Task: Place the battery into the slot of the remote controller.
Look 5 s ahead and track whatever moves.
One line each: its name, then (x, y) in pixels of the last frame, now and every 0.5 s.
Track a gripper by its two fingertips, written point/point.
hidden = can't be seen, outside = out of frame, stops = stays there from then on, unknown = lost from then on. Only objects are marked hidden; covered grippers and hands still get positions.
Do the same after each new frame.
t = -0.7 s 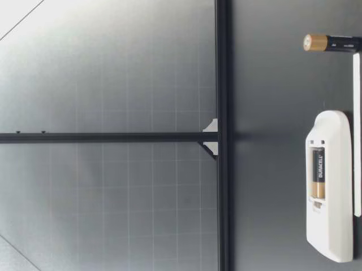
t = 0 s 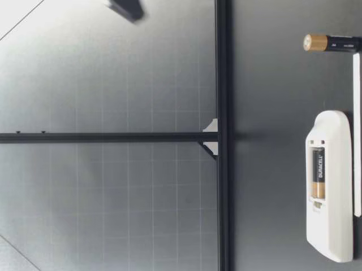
black and copper AA battery: (333, 43) (333, 43) (333, 43) (333, 43) (305, 64) (259, 97) (213, 130) (257, 155) (289, 160) (304, 164) (313, 167)
robot's left gripper: outside outside outside outside outside outside outside (273, 247)/(273, 247) (301, 238)/(301, 238) (308, 240)/(308, 240) (308, 240)/(308, 240)
robot's right gripper: (138, 12)/(138, 12) (215, 34)/(212, 37) (284, 37)/(262, 49) (314, 35)/(289, 47) (323, 36)/(299, 48) (312, 43)/(302, 48) (203, 115)/(199, 115) (251, 142)/(245, 140) (278, 146)/(271, 145) (291, 151)/(283, 149) (311, 152)/(302, 150)

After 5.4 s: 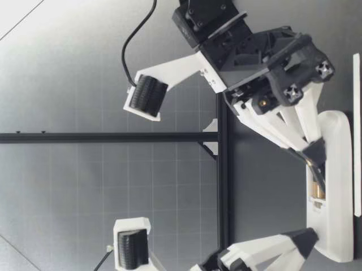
robot's left gripper: (308, 239)/(308, 239) (308, 239)/(308, 239) (308, 239)/(308, 239) (309, 240)/(309, 240) (309, 239)/(309, 239) (310, 240)/(310, 240) (282, 212)/(282, 212) (300, 171)/(300, 171) (310, 161)/(310, 161) (176, 176)/(176, 176) (140, 195)/(140, 195)
robot's right gripper: (320, 154)/(302, 149) (250, 158)/(242, 146) (260, 117)/(269, 108) (288, 128)/(289, 127) (297, 140)/(299, 138) (309, 143)/(310, 141) (284, 122)/(285, 120) (236, 73)/(236, 73) (237, 70)/(236, 69) (164, 91)/(163, 91) (145, 94)/(146, 94)

